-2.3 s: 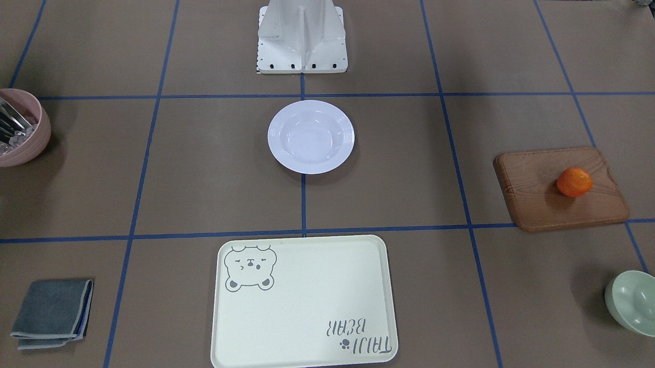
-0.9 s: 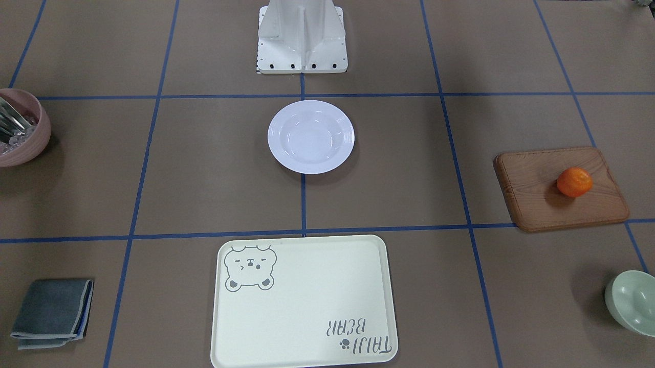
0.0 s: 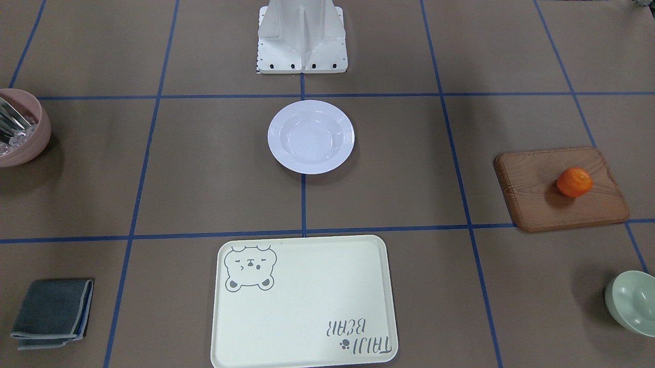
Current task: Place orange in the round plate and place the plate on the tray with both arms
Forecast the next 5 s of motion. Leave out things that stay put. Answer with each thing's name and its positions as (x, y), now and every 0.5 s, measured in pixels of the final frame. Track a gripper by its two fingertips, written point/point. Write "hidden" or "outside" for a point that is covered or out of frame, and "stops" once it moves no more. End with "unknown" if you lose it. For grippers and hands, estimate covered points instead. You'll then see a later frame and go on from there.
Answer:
orange: (574, 182) (574, 182) (574, 182) (572, 182) (569, 181) (557, 179) (490, 165) (423, 151) (378, 145) (337, 140) (308, 137)
robot's left gripper: outside (652, 156)/(613, 148) (613, 172)/(579, 164) (595, 186)/(561, 179) (586, 188)/(554, 181) (572, 185)/(547, 178) (548, 173)/(521, 167) (442, 156)/(414, 155) (360, 138)/(333, 141) (324, 134)/(298, 138) (320, 139)/(294, 143)
robot's right gripper: outside (73, 168)/(25, 174) (90, 158)/(43, 165) (92, 158)/(45, 165) (94, 159)/(47, 166) (95, 161)/(48, 168) (100, 160)/(54, 167) (127, 157)/(86, 161) (160, 147)/(126, 146) (195, 133)/(164, 133) (211, 123)/(181, 126)

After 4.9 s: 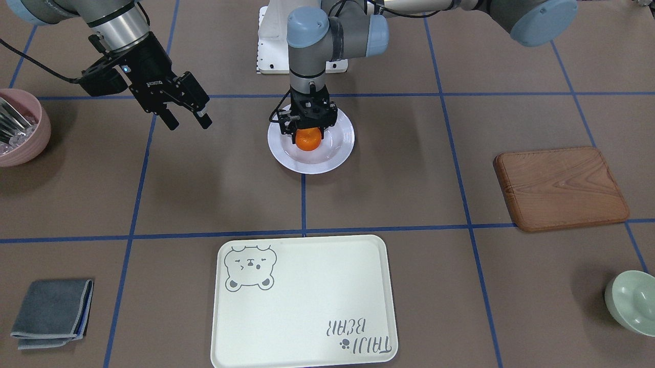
orange: (308, 137) (307, 136) (306, 135) (306, 135) (306, 135) (306, 135) (306, 135) (306, 140) (307, 147) (307, 154) (304, 171)
white round plate: (311, 136) (311, 136) (311, 136) (311, 136) (311, 136) (311, 136) (311, 136) (311, 138) (312, 140) (312, 143) (309, 158)
robot's left gripper: (320, 139)/(295, 143) (324, 134)/(290, 136) (413, 154)/(374, 155) (542, 185)/(498, 183) outside/(635, 180) outside outside outside outside outside outside
robot's right gripper: (208, 126)/(177, 127) (220, 119)/(190, 122) (248, 109)/(222, 112) (267, 94)/(248, 95) (274, 97)/(259, 96) (278, 109)/(264, 107) (288, 116)/(273, 113) (292, 123)/(282, 121) (289, 126)/(286, 125) stops

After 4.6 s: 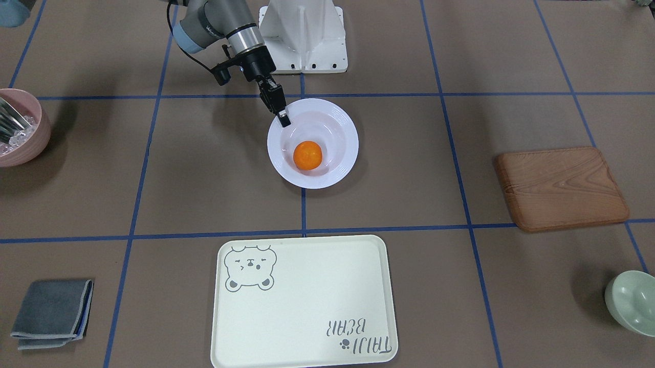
orange: (307, 155) (303, 173) (300, 191) (301, 248) (305, 320) (303, 326) (301, 332) stops
white round plate: (312, 143) (309, 160) (306, 177) (307, 232) (310, 303) (310, 309) (310, 316) stops
robot's right gripper: (288, 125)/(287, 125) (285, 127)/(285, 128) (277, 160)/(276, 160) (282, 215)/(281, 214) (290, 269)/(289, 268) (291, 288)/(290, 286) (297, 271)/(290, 263) (292, 257)/(263, 242) (193, 242)/(148, 234) outside outside

